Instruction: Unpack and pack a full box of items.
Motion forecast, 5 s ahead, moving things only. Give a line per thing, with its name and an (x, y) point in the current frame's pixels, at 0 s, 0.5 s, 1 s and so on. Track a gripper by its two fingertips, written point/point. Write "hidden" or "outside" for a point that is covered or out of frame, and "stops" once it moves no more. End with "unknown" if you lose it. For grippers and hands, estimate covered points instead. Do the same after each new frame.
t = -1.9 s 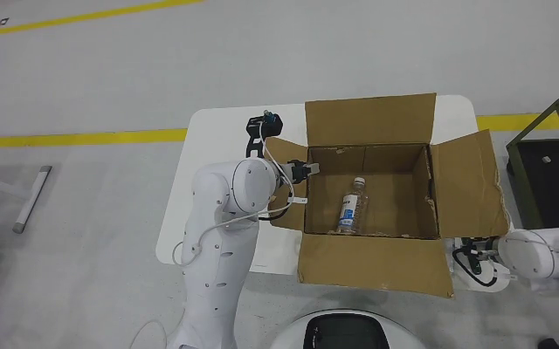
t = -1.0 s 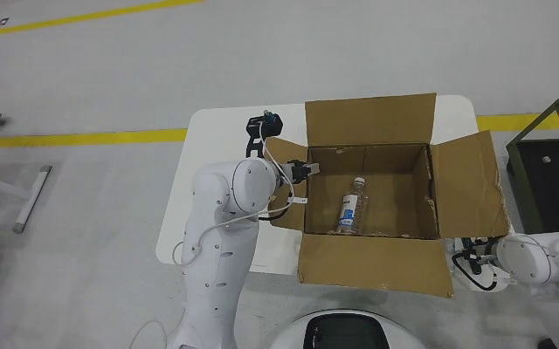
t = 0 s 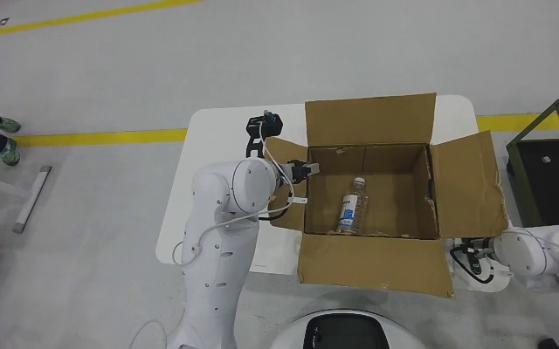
green-handled wrench: hidden hidden hidden (514, 199) (547, 169) (485, 170) (406, 190) (372, 198) (358, 197) (344, 196) (336, 198)
robot's left gripper: (267, 172)/(321, 169) (267, 172)/(321, 169) (267, 172)/(321, 169) (267, 172)/(321, 169) (267, 172)/(321, 169) (259, 165)/(314, 160) (226, 165)/(280, 152) (215, 170)/(268, 154) stops
robot's right gripper: (457, 248)/(479, 246) (463, 247)/(467, 246) (467, 238)/(469, 238) (511, 197)/(511, 199) (550, 163)/(549, 164) (479, 171)/(478, 172) (396, 196)/(397, 197) (362, 200)/(364, 200) (362, 199)/(364, 200) (342, 198)/(343, 198) (330, 197)/(332, 198)

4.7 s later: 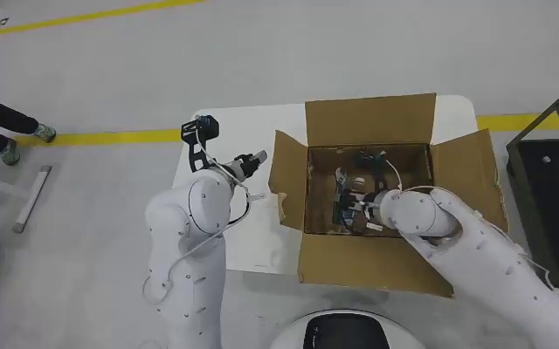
green-handled wrench: (339, 195) (334, 200) (329, 205) stops
robot's right gripper: (335, 198)/(337, 198) (323, 196)/(336, 198) (323, 188)/(335, 190) (429, 137)/(442, 143) outside outside (524, 244)/(524, 257) (469, 258)/(488, 267) (456, 257)/(481, 265) (448, 253)/(481, 261) (435, 251)/(470, 259)

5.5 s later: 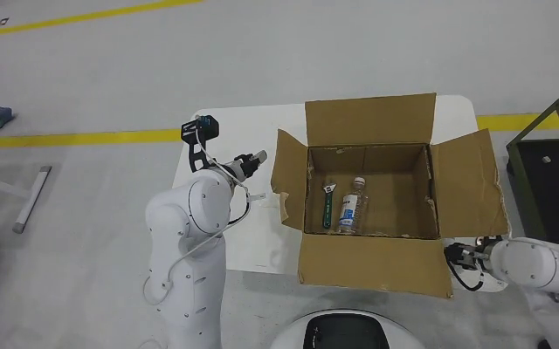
white spray bottle: (447, 251) (445, 250) (445, 250) hidden (554, 200) hidden hidden (386, 180) (374, 199) (370, 206) (363, 205)
robot's right gripper: (432, 250)/(466, 258) (431, 251)/(464, 258) (439, 252)/(450, 254) (461, 240)/(473, 244) (545, 194)/(550, 204) outside (501, 145)/(499, 151) (375, 188)/(382, 191) (367, 205)/(377, 206) (366, 213)/(376, 214) (352, 209)/(368, 212)

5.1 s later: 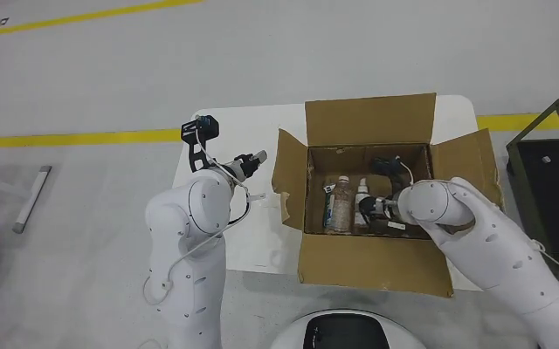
robot's right gripper: (352, 208)/(369, 211) (363, 196)/(379, 199) (512, 138)/(512, 139) outside (507, 243)/(552, 243) (484, 247)/(522, 245) (484, 246)/(515, 245) (481, 245)/(511, 244) (478, 243)/(506, 242) (477, 243)/(503, 241) (484, 241)/(492, 240)

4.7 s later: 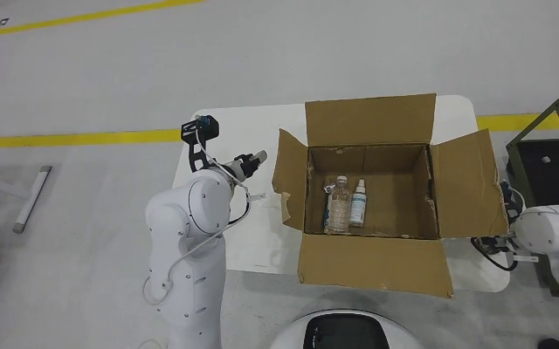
round metal flange: (489, 244) (491, 236) (536, 173) (528, 137) (410, 168) (384, 192) (378, 203) stops
robot's right gripper: (478, 243)/(500, 241) (485, 236)/(493, 235) (539, 168)/(544, 174) (551, 119)/(546, 125) (395, 177)/(400, 177) (384, 189)/(392, 187) (375, 201)/(382, 199) (373, 202)/(380, 201) (366, 203)/(388, 199) (409, 137)/(410, 137) outside

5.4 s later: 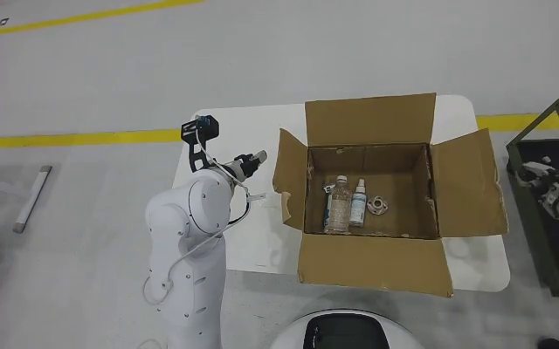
robot's left gripper: (215, 170)/(268, 154) (215, 170)/(268, 154) (215, 170)/(268, 154) (215, 170)/(268, 154) (215, 170)/(268, 154) (220, 163)/(272, 157) (256, 174)/(258, 174) (281, 173)/(282, 174) (315, 170)/(316, 171) (334, 185)/(335, 186) (335, 190)/(336, 191)
robot's right gripper: (525, 161)/(525, 161) (451, 159)/(451, 159) (402, 189)/(402, 189) (425, 159)/(425, 159) (441, 151)/(442, 151) (470, 114)/(470, 114) (511, 114)/(512, 114) (512, 120)/(512, 121) (466, 106)/(466, 106) (440, 99)/(440, 100) (425, 95)/(425, 96)

